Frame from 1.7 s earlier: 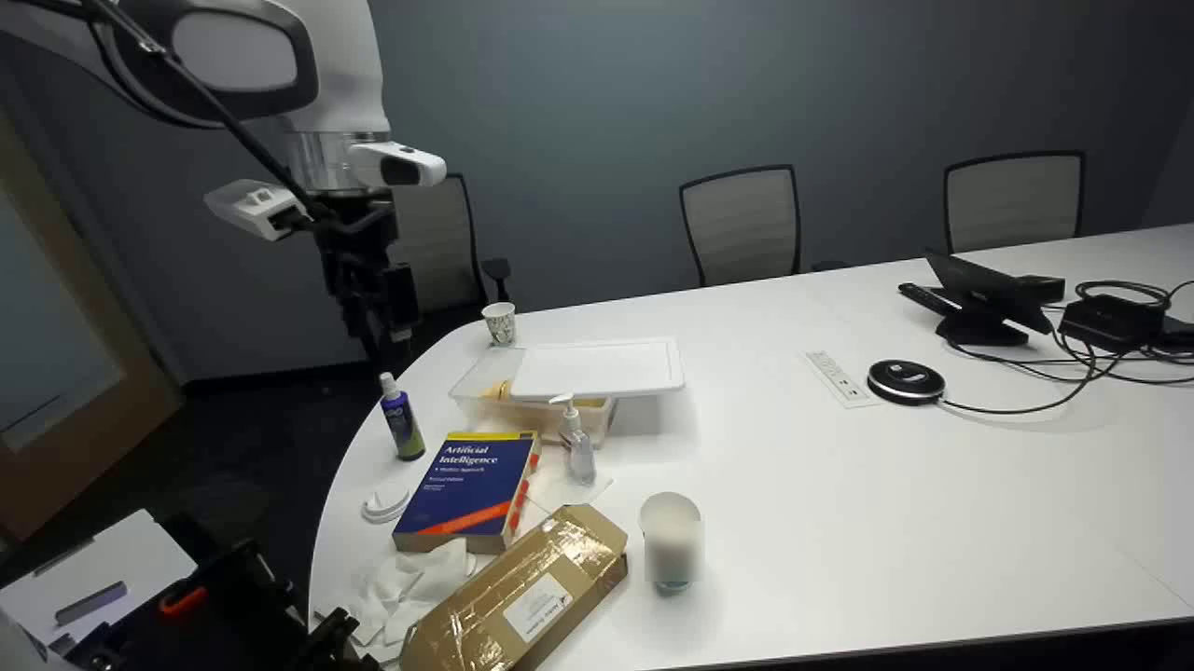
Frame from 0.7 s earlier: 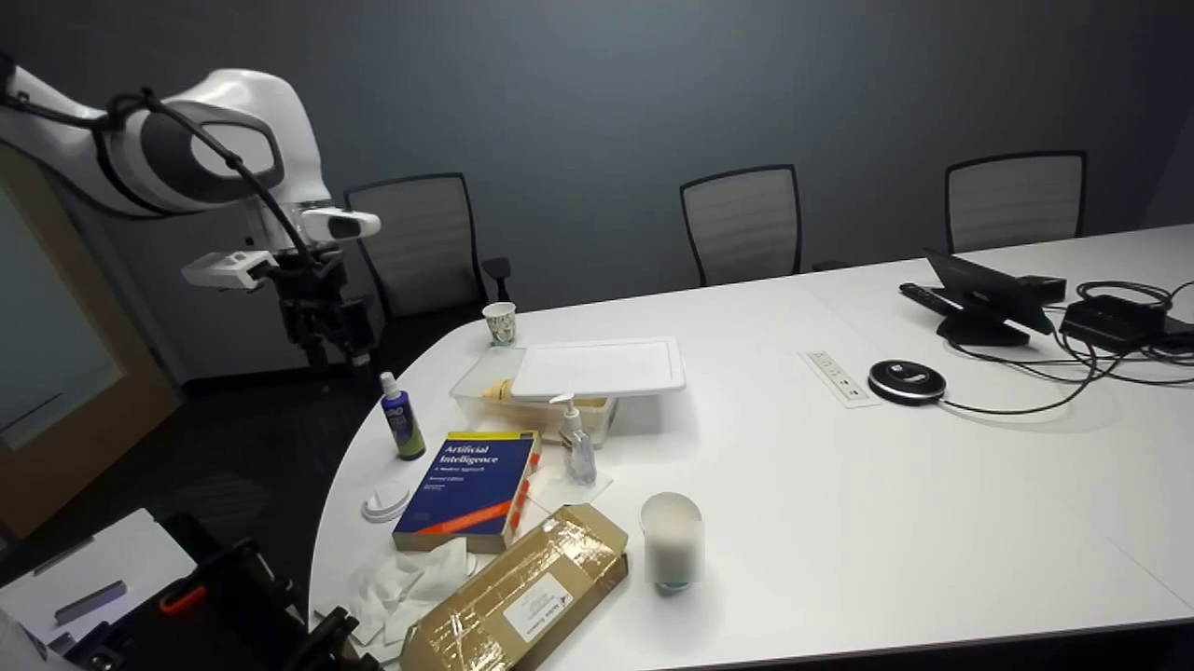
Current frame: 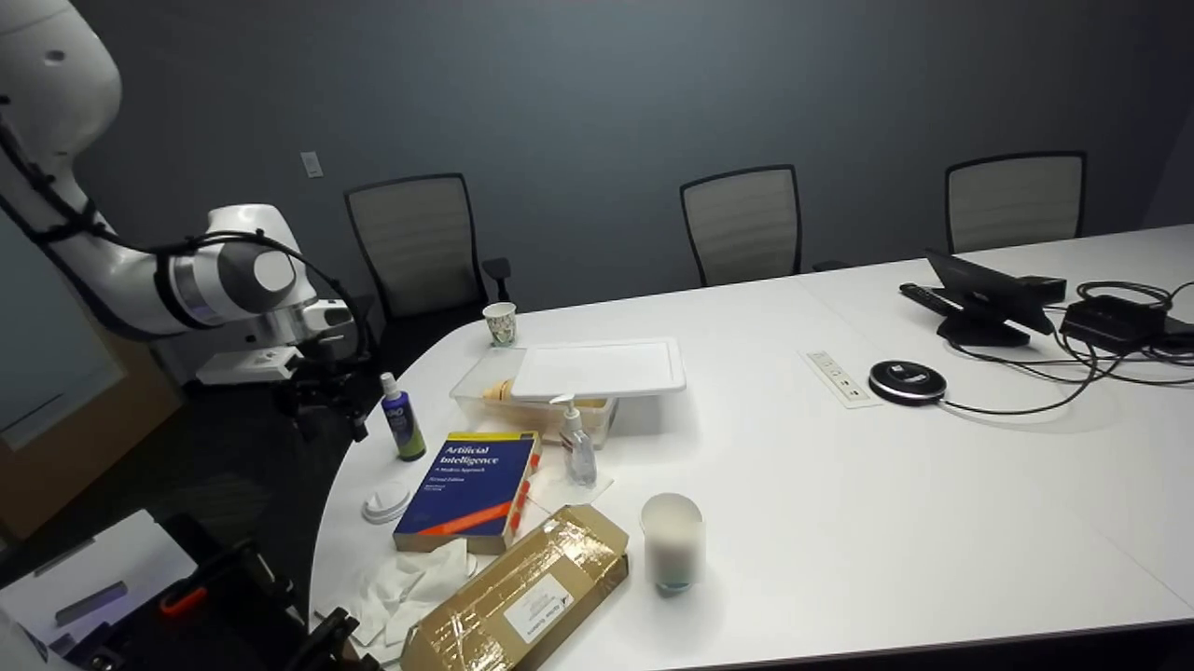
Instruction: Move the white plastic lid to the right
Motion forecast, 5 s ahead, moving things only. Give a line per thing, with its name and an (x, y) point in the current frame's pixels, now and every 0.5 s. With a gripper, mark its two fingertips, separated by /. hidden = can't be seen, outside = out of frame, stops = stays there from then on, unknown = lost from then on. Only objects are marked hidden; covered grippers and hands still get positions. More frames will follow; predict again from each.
gripper: (362, 435)/(316, 437) (363, 467)/(314, 470) (368, 489)/(320, 494) (385, 492)/(338, 498) (389, 491)/(343, 497) (385, 493)/(339, 497) (384, 489)/(339, 493) (371, 499)/(326, 500) (371, 500)/(326, 501) (374, 500)/(329, 501) (376, 504)/(344, 504)

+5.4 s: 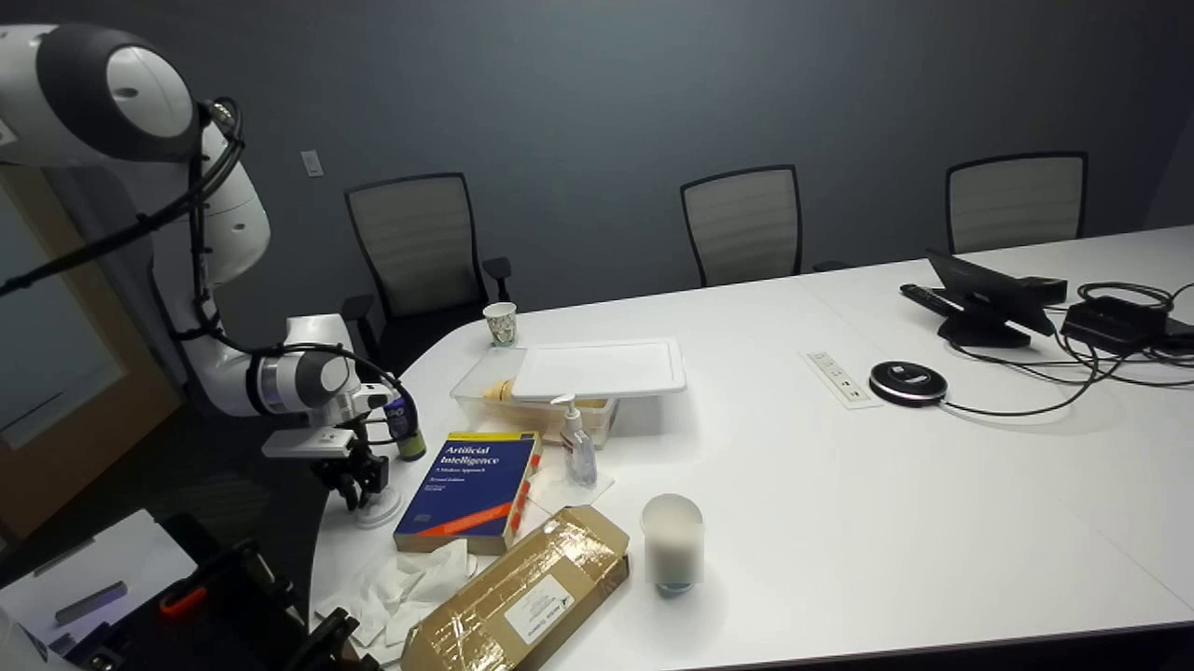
white plastic cup lid: (377, 507) (388, 505) (395, 505) stops
gripper: (368, 505)/(356, 505) (363, 505)/(362, 505) (370, 501)/(363, 501) (380, 489)/(347, 489) (383, 483)/(338, 483) (381, 480)/(337, 478) (384, 477)/(341, 475) (384, 489)/(341, 486) stops

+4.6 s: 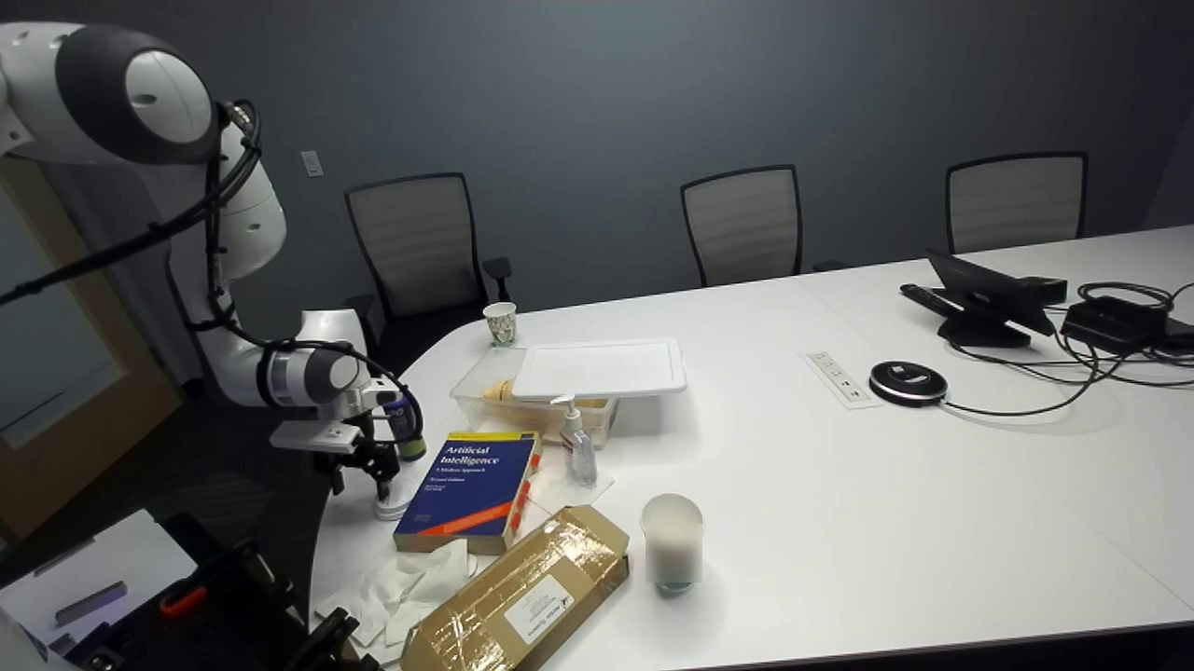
white plastic cup lid: (397, 499) (397, 498) (392, 498) (386, 499) (381, 503) (384, 495) (402, 452) (472, 432) (550, 417) (590, 438) (617, 464)
gripper: (385, 494)/(343, 490) (387, 495)/(345, 491) (389, 495)/(349, 493) (381, 499)/(363, 498) (373, 499)/(370, 499) (374, 489)/(371, 489) (386, 450)/(383, 449) (463, 419)/(460, 419) (536, 413)/(533, 413) (587, 425)/(583, 424) (605, 465)/(602, 464)

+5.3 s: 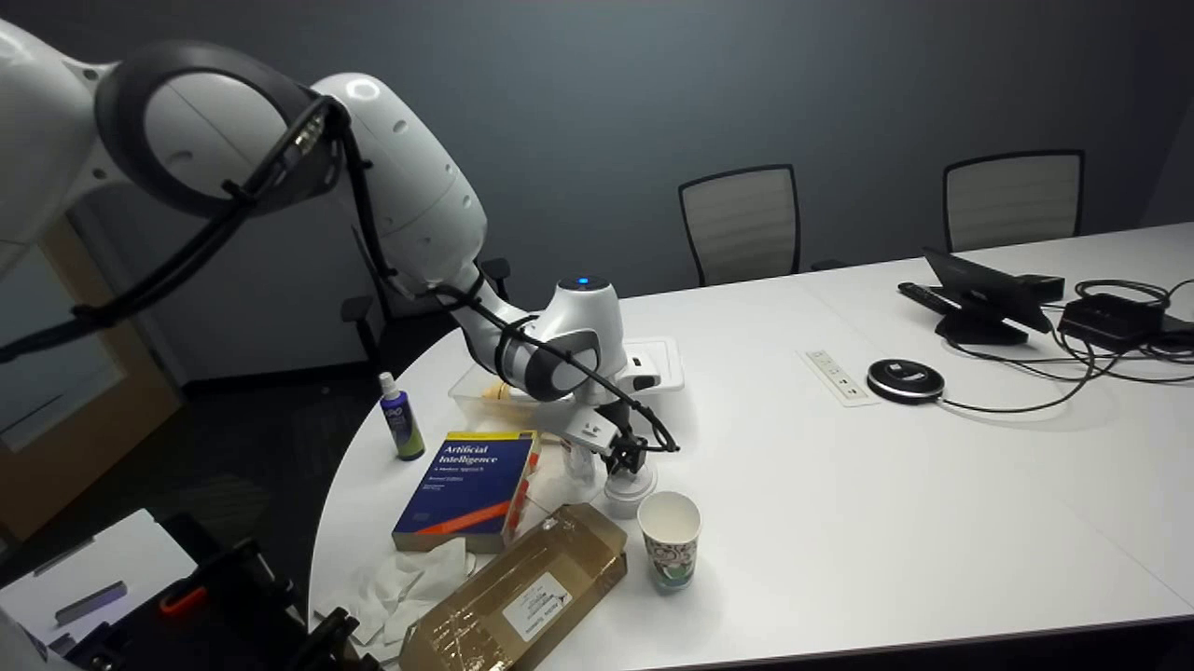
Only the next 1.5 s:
gripper: (619, 474)/(615, 473) (635, 484)/(620, 478) (652, 474)/(615, 458) (631, 428)/(592, 412)

